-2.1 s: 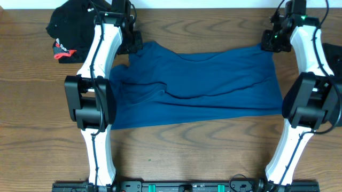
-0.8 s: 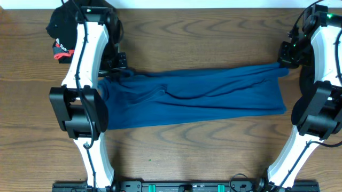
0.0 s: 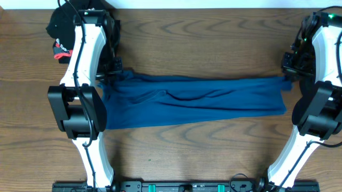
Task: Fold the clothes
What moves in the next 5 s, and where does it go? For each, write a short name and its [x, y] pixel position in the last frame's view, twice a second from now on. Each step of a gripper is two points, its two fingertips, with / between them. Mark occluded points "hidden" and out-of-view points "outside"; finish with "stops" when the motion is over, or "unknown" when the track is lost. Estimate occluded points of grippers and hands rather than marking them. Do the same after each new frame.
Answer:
robot's left gripper: [113, 80]/[115, 80] [106, 84]/[117, 83] [128, 80]/[136, 79] [146, 71]/[156, 70] [143, 71]/[154, 70] [144, 71]/[153, 71] [169, 76]/[175, 77] [162, 88]/[168, 88] [158, 97]/[164, 96] stops
robot's right gripper: [286, 81]/[289, 82] [286, 84]/[295, 86] [244, 66]/[251, 68] [194, 75]/[194, 75] [191, 100]/[191, 100] [198, 105]/[198, 105] [205, 83]/[207, 83] [206, 84]/[207, 84] [209, 87]/[209, 87] [210, 94]/[211, 94] [222, 109]/[223, 109]

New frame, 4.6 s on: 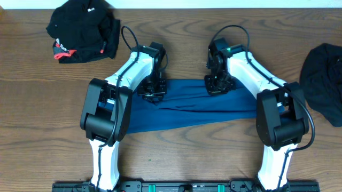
robot's left gripper: [158, 97]/[164, 96] [158, 97]/[164, 96] [153, 93]/[160, 93] [153, 91]/[160, 91] [153, 90]/[160, 90] [153, 90]/[160, 90] [153, 90]/[160, 90] [153, 90]/[160, 90] [153, 91]/[159, 91] [144, 91]/[167, 93] [144, 91]/[168, 93]
robot's right gripper: [213, 95]/[214, 95] [225, 109]/[225, 109] [238, 98]/[239, 98] [237, 80]/[241, 80] [240, 96]/[243, 96] [263, 106]/[264, 106] [266, 94]/[269, 95] [277, 107]/[281, 109] [268, 92]/[285, 99] [273, 82]/[291, 92] [271, 89]/[287, 99]

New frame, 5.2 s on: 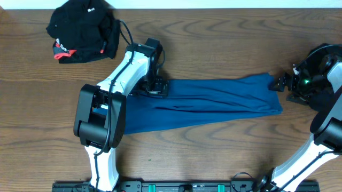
blue shirt: [187, 103] [187, 103] [188, 103] [192, 102] [208, 100] [201, 101] [196, 101] [193, 102] [189, 102] stops
robot's left gripper: [144, 91]/[168, 93] [145, 90]/[168, 91] [145, 90]/[168, 91] [145, 90]/[168, 91] [145, 81]/[169, 83] [143, 70]/[169, 72] stops
robot's right gripper: [270, 88]/[287, 99] [265, 89]/[279, 99] [261, 97]/[263, 99] [271, 96]/[271, 96] [301, 88]/[301, 88] [280, 79]/[280, 79] [235, 82]/[236, 82] [224, 96]/[230, 96] [250, 87]/[269, 89] [252, 95]/[267, 99] [244, 98]/[257, 102]

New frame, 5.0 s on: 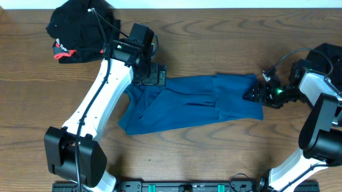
blue shirt: [189, 102] [186, 103] [206, 100] [226, 97] [227, 96] [224, 97] [224, 97] [233, 98] stops
robot's right gripper: [244, 98]/[257, 102] [246, 105]/[247, 105] [268, 99]/[268, 99] [294, 86]/[295, 86] [278, 83]/[279, 83] [272, 82]/[272, 82] [272, 83]/[272, 83] [291, 91]/[298, 93] [282, 91]/[307, 97] [253, 90]/[276, 93] [254, 98]/[275, 99]

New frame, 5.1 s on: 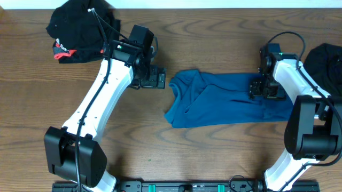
blue shirt: [235, 98] [235, 98] [234, 99] [232, 99] [229, 99] stops
robot's left gripper: [141, 76]/[167, 78] [141, 76]/[167, 78] [141, 76]/[167, 78] [141, 76]/[167, 78] [141, 76]/[167, 78] [141, 75]/[167, 77] [133, 78]/[159, 76] [156, 83]/[178, 82] [167, 93]/[186, 90] [170, 95]/[189, 92] [179, 98]/[190, 97]
robot's right gripper: [255, 99]/[274, 100] [265, 103]/[266, 103] [266, 106]/[266, 106] [258, 99]/[258, 99] [239, 101]/[239, 101] [224, 103]/[241, 100] [228, 88]/[255, 85] [251, 85]/[280, 87] stops

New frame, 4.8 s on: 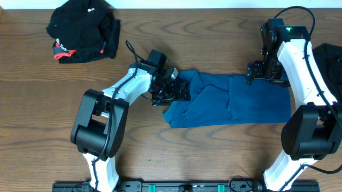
blue shirt: [228, 99] [228, 99] [205, 99] [193, 97] [180, 96] [170, 94] [170, 94] [170, 94] [170, 94] [172, 94] [174, 95]
robot's left gripper: [175, 98]/[194, 96] [184, 96]/[184, 96] [151, 93]/[152, 93] [134, 92]/[134, 92] [126, 72]/[127, 72] [113, 73]/[137, 68] [103, 80]/[125, 76] [113, 85]/[132, 81] [120, 87]/[138, 83] [131, 88]/[149, 85] [134, 88]/[147, 86]

